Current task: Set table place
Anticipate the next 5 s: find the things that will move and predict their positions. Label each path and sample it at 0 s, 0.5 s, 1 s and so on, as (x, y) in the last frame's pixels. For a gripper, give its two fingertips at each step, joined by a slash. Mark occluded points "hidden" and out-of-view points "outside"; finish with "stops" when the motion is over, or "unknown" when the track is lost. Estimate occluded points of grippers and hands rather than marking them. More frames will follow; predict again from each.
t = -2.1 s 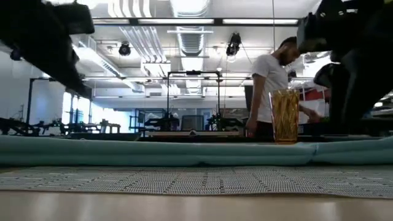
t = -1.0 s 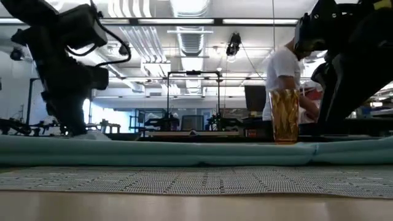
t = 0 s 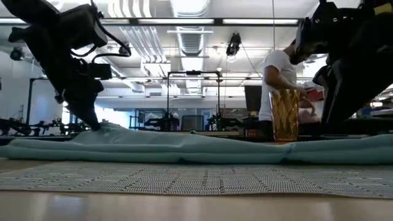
light teal cloth napkin: (200, 149) (200, 150) (200, 150) (197, 153) stops
left gripper: (95, 131)/(100, 128) (93, 136)/(97, 134) (62, 134)/(66, 132) (13, 148)/(21, 146) (31, 106)/(45, 108) (44, 141)/(52, 140) (63, 134)/(68, 131) (109, 105)/(113, 103) (122, 85)/(130, 82) (66, 101)/(93, 101) (35, 122)/(70, 116)
right gripper: (327, 130)/(321, 129) (327, 130)/(321, 129) (325, 135)/(316, 134) (360, 147)/(348, 145) (349, 125)/(338, 124) (336, 143)/(327, 141) (322, 138)/(316, 136) (301, 123)/(294, 122) (290, 100)/(277, 101) (345, 64)/(311, 77) (389, 76)/(344, 87)

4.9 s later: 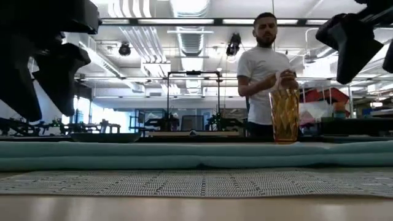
light teal cloth napkin: (196, 156) (196, 156) (196, 156) (196, 156) (196, 156) (196, 156) (196, 156) (195, 155) (194, 144) (195, 131) (193, 132)
grey woven placemat: (202, 180) (202, 180) (202, 180) (202, 180) (202, 180) (203, 180) (204, 180) (204, 180) (207, 179) (210, 177) (210, 177)
left gripper: (36, 122)/(70, 116) (34, 123)/(68, 117) (26, 130)/(55, 125) (7, 147)/(27, 141) (0, 157)/(17, 151) (0, 160)/(15, 154) (0, 162)/(9, 155) (0, 161)/(4, 156) (0, 148)/(3, 143) (0, 139)/(1, 135) (9, 133)/(12, 128)
right gripper: (388, 72)/(343, 84) (391, 92)/(350, 99) (392, 108)/(354, 111) (392, 116)/(352, 117) (392, 138)/(356, 134) (392, 153)/(365, 147) (392, 158)/(375, 151) (392, 161)/(381, 155) (392, 146)/(384, 142) (392, 138)/(391, 133) (375, 134)/(373, 130)

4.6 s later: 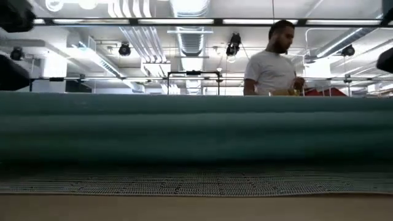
light teal cloth napkin: (195, 129) (192, 132) (189, 136) (185, 140) (184, 143) (183, 145) (181, 148) (181, 149) (177, 151) (172, 150) (171, 150)
left gripper: (0, 138)/(0, 133) (12, 132)/(15, 127) (24, 125)/(30, 121) (37, 133)/(44, 130) (40, 138)/(47, 134) (39, 140)/(47, 136) (54, 101)/(60, 98) (76, 118)/(83, 115) (38, 146)/(52, 144) (57, 116)/(65, 117) (18, 149)/(27, 147)
right gripper: (392, 136)/(392, 132) (371, 133)/(368, 129) (349, 130)/(343, 127) (335, 138)/(328, 134) (332, 142)/(325, 139) (330, 141)/(322, 138) (320, 121)/(314, 119) (283, 128)/(276, 126) (308, 139)/(298, 136) (247, 121)/(240, 118) (295, 150)/(284, 147)

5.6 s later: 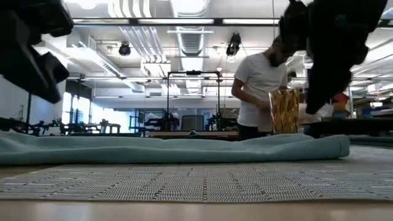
light teal cloth napkin: (169, 150) (167, 150) (166, 150) (166, 150) (166, 151) (163, 150) (157, 146) (157, 146) (159, 147) (165, 148) (169, 150)
grey woven placemat: (208, 179) (206, 179) (204, 179) (204, 179) (204, 180) (204, 174) (203, 163) (203, 162) (203, 166) (206, 174) (209, 180)
left gripper: (54, 103)/(61, 99) (68, 116)/(75, 112) (80, 126)/(86, 121) (93, 124)/(99, 119) (109, 134)/(118, 130) (110, 151)/(121, 149) (111, 151)/(122, 149) (111, 151)/(122, 149) (111, 151)/(122, 148) (112, 147)/(122, 144) (113, 142)/(124, 140)
right gripper: (313, 115)/(306, 112) (311, 133)/(303, 130) (309, 147)/(300, 144) (309, 147)/(300, 144) (309, 147)/(299, 144) (306, 147)/(297, 143) (302, 147)/(293, 143) (300, 147)/(291, 143) (306, 146)/(298, 143) (306, 141)/(298, 138) (301, 134)/(295, 132)

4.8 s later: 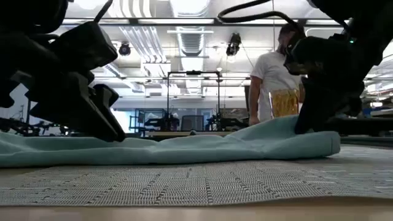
left gripper: (113, 142)/(123, 140) (113, 142)/(124, 141) (114, 143)/(124, 141) (113, 143)/(124, 141) (113, 143)/(123, 142) (113, 144)/(123, 142) (113, 144)/(123, 142) (114, 143)/(124, 141) (114, 142)/(125, 141) (122, 134)/(130, 132) (131, 124)/(137, 121)
right gripper: (302, 134)/(295, 131) (301, 135)/(294, 132) (302, 136)/(295, 133) (306, 136)/(299, 133) (310, 137)/(303, 134) (316, 131)/(309, 129) (322, 110)/(317, 108) (308, 126)/(301, 123) (293, 141)/(284, 138) (295, 145)/(287, 141) (301, 145)/(293, 142)

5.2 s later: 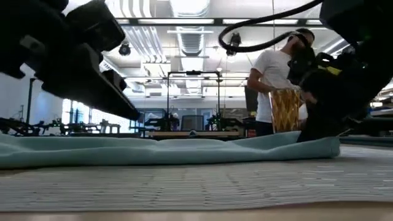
light teal cloth napkin: (164, 152) (178, 149) (180, 149) (181, 150) (179, 150) (177, 150) (175, 150) (175, 150) (172, 145) (169, 139) (157, 134)
grey woven placemat: (207, 183) (208, 180) (211, 180) (215, 180) (214, 178) (213, 176) (212, 174) (212, 174) (215, 176) (218, 178) (219, 176)
left gripper: (134, 120)/(140, 117) (166, 133)/(172, 129) (181, 142)/(187, 139) (195, 152)/(202, 149) (194, 151)/(201, 149) (193, 151)/(200, 149) (192, 151)/(199, 149) (191, 150)/(198, 148) (192, 151)/(199, 148) (193, 151)/(200, 149) (200, 126)/(206, 122)
right gripper: (304, 145)/(296, 142) (321, 127)/(314, 124) (325, 132)/(318, 129) (330, 136)/(323, 133) (331, 140)/(324, 137) (333, 144)/(325, 141) (335, 148)/(326, 144) (337, 148)/(329, 144) (313, 117)/(306, 115) (283, 78)/(277, 79) (239, 49)/(233, 51)

